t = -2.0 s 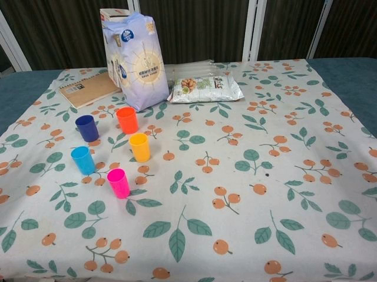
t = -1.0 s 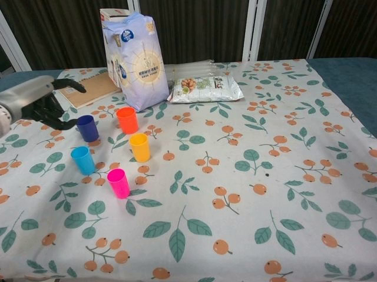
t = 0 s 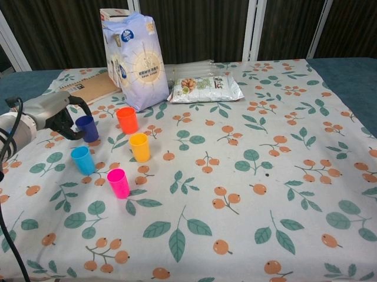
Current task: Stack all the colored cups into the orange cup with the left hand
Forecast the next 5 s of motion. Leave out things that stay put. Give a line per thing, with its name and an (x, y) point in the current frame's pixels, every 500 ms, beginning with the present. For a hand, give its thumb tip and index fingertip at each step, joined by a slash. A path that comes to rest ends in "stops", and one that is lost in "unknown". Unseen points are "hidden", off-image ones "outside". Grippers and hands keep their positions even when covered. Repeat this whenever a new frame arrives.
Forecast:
dark blue cup: (87, 129) (88, 129) (94, 103) (113, 94) (121, 111) (127, 120) (127, 120) hidden (127, 120) stops
yellow cup: (140, 147) (140, 147) (140, 147) (140, 147) (140, 147) (140, 147) (140, 147) (140, 147) (140, 147) (140, 143) (123, 93)
five-fingered robot hand: (85, 133)/(91, 116) (90, 134)/(94, 119) (94, 107)/(98, 91) (113, 99)/(116, 82) (121, 112)/(124, 86) (129, 121)/(135, 81) (137, 138)/(148, 103) (142, 154)/(151, 127) (138, 153)/(144, 133) (138, 149)/(144, 130) (122, 99)/(125, 79)

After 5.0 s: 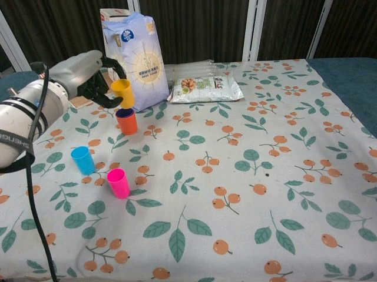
yellow cup: (123, 93) (117, 103) (123, 111) (126, 120) stops
light blue cup: (84, 160) (84, 160) (84, 160) (84, 160) (84, 160) (84, 160) (84, 160) (84, 161) (88, 129) (114, 87) (122, 100)
five-fingered robot hand: (122, 99)/(125, 79) (115, 107)/(118, 90) (120, 116)/(123, 98) (107, 121)/(115, 80) (55, 158)/(74, 118) (72, 168)/(85, 140) (81, 168)/(91, 147) (84, 168)/(91, 153) (90, 136)/(95, 121) (117, 92)/(117, 75) (125, 105)/(125, 88)

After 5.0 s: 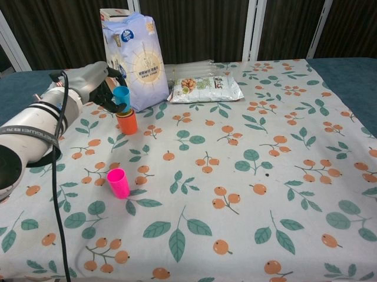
light blue cup: (122, 100) (123, 109) (125, 117) stops
pink cup: (118, 183) (118, 183) (118, 183) (118, 183) (118, 183) (118, 183) (118, 183) (118, 182) (119, 147) (132, 99) (128, 96)
five-fingered robot hand: (125, 105)/(125, 88) (124, 115)/(125, 98) (120, 115)/(125, 75) (92, 176)/(111, 123) (111, 187)/(127, 149) (119, 190)/(131, 165) (120, 190)/(129, 170) (121, 189)/(127, 174) (123, 153)/(128, 139) (137, 103)/(137, 89) (134, 99)/(132, 85)

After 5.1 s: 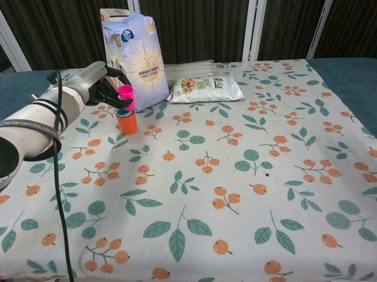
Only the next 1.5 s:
pink cup: (127, 98) (122, 106) (125, 117) (126, 119)
five-fingered robot hand: (132, 100)/(131, 87) (124, 106)/(124, 89) (112, 115)/(115, 85) (95, 122)/(100, 79)

